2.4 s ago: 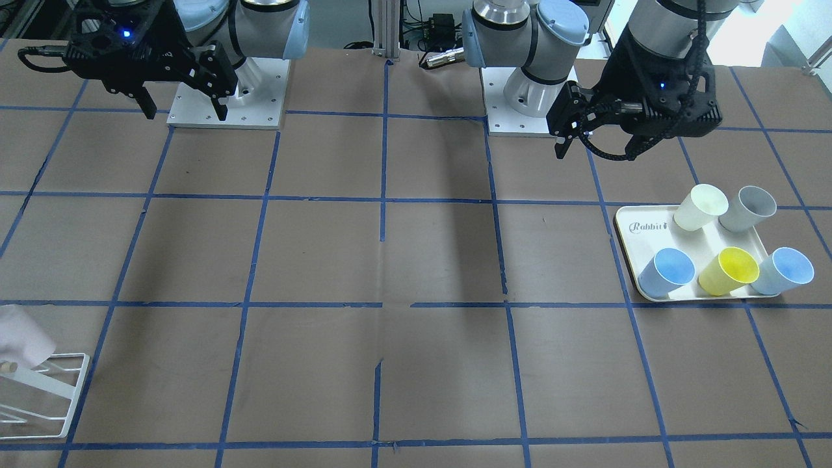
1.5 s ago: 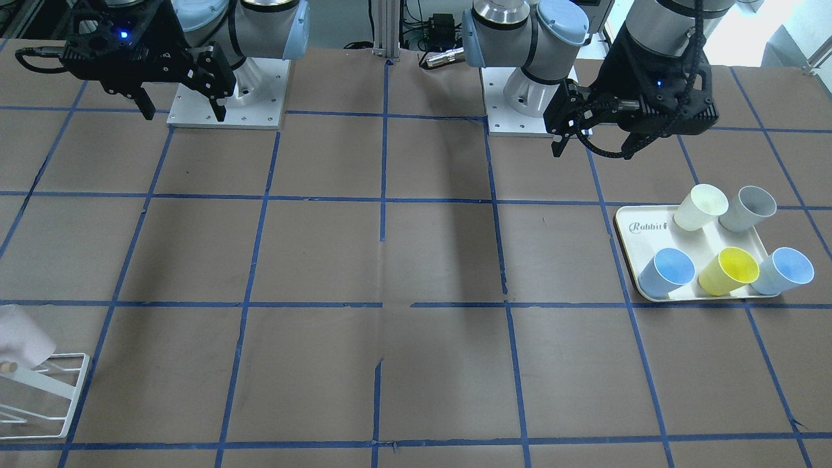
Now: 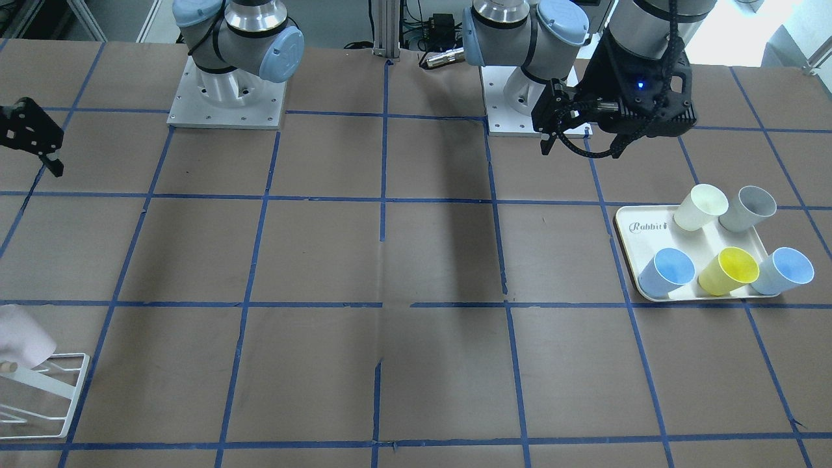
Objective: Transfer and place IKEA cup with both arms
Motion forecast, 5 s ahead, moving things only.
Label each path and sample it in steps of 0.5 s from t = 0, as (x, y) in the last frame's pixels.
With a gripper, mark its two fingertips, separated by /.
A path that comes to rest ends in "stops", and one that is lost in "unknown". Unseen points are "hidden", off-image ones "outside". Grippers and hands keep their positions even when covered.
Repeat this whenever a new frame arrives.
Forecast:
robot's right gripper: (59, 175)/outside (27, 231)/outside (26, 264)/outside (29, 290)/outside (33, 298)/outside (35, 306)/outside (41, 310)/outside (42, 311)/outside (41, 309)/outside (31, 314)/outside (16, 309)/outside

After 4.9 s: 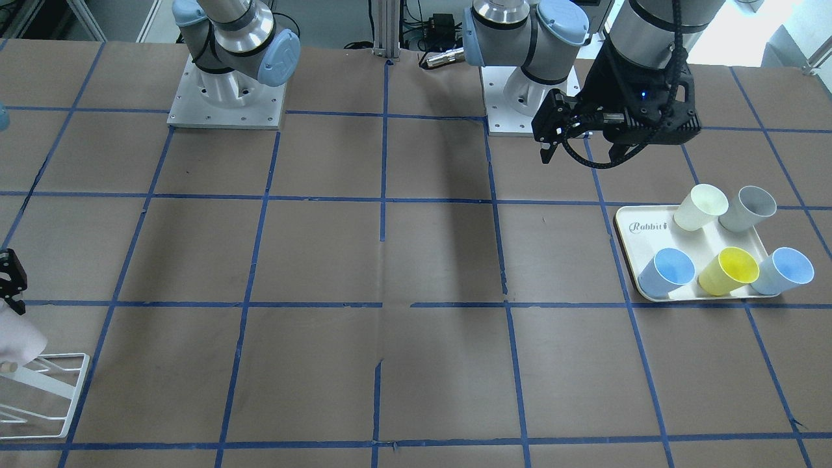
pink plastic cup: (12, 334) (19, 300) (26, 267) (79, 227) (179, 182) (280, 136) (311, 120) (340, 105) (353, 100) (362, 99) (369, 98)
robot's left gripper: (609, 160)/(547, 160) (609, 160)/(547, 159) (603, 160)/(541, 158) (600, 154)/(538, 149) (594, 142)/(547, 129) (547, 156)/(529, 135) (453, 138)/(448, 105) (430, 144)/(428, 111) (429, 170)/(423, 141) (421, 163)/(415, 132) (412, 148)/(407, 114)
robot's right gripper: (20, 311)/outside (0, 286)/outside outside (111, 214)/(64, 235) (222, 164)/(193, 197) (272, 98)/(266, 141) (314, 81)/(312, 121) (334, 72)/(328, 109) (349, 58)/(342, 96) (354, 59)/(348, 97) (354, 65)/(350, 102)

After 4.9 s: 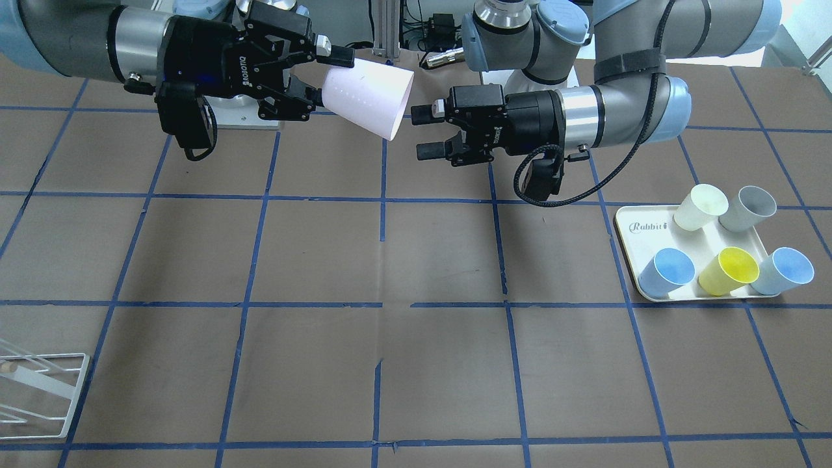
pink plastic cup: (368, 97) (373, 99) (375, 95) (377, 92) (379, 88) (380, 86) (376, 81) (374, 77) (405, 93) (471, 126) (528, 155)
robot's left gripper: (415, 152)/(410, 118) (403, 140)/(399, 101) (397, 137)/(393, 99) (390, 127)/(387, 104) (388, 119)/(386, 98) (386, 110)/(386, 107) (386, 106)/(386, 103) (386, 103)/(386, 101) (393, 106)/(393, 105) (467, 140)/(466, 139) (572, 172)/(571, 171)
robot's right gripper: (354, 62)/(350, 100) (357, 66)/(353, 103) (363, 60)/(358, 97) (363, 57)/(358, 95) (365, 54)/(360, 92) (366, 52)/(361, 90) (366, 50)/(361, 89) (356, 43)/(350, 97) (319, 58)/(318, 111) (259, 89)/(257, 128) (233, 121)/(205, 133)

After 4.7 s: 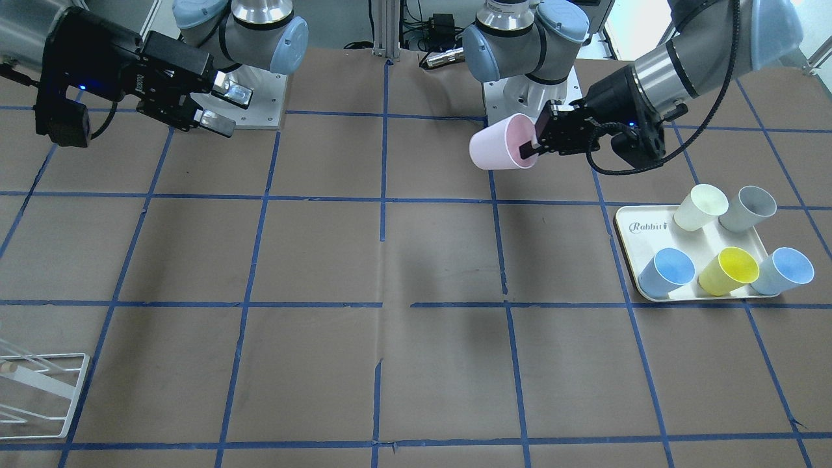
pink plastic cup: (503, 143) (552, 165) (601, 188) (649, 210) stops
robot's left gripper: (520, 156)/(519, 155) (610, 188)/(608, 187) (656, 202)/(654, 202) (671, 215)/(670, 215) (675, 219)/(673, 219) (666, 219)/(664, 218) (665, 219)/(664, 219) (665, 218)/(663, 218) (664, 218)/(662, 218) (667, 219)/(657, 218) (674, 218)/(657, 216)
robot's right gripper: (251, 103)/(237, 129) (211, 129)/(174, 132) (187, 121)/(136, 113) (207, 148)/(151, 134) (220, 152)/(162, 140) (231, 137)/(173, 128) (229, 127)/(169, 120) stops

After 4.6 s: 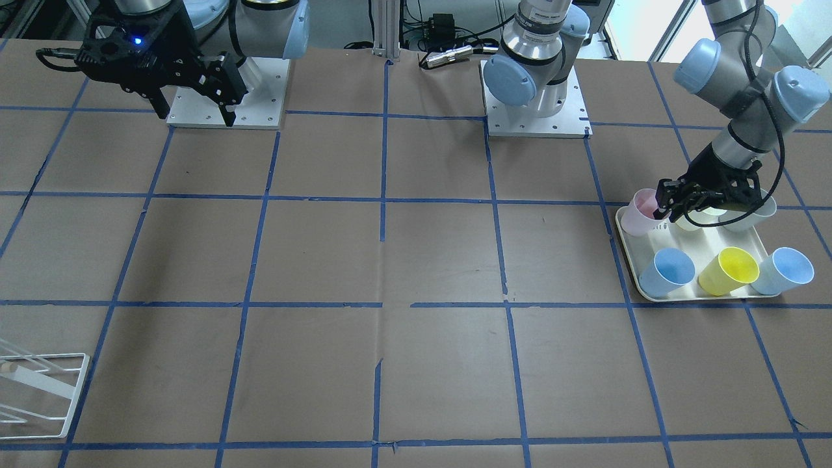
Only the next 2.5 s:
robot's left gripper: (668, 219)/(656, 218) (677, 217)/(657, 216) (704, 205)/(664, 202) (691, 180)/(642, 176) (607, 139)/(548, 140) (598, 130)/(534, 132)
robot's right gripper: (229, 124)/(169, 117) (228, 124)/(168, 117) (228, 125)/(168, 118) (233, 114)/(174, 109) (233, 102)/(172, 101) (233, 101)/(171, 101)

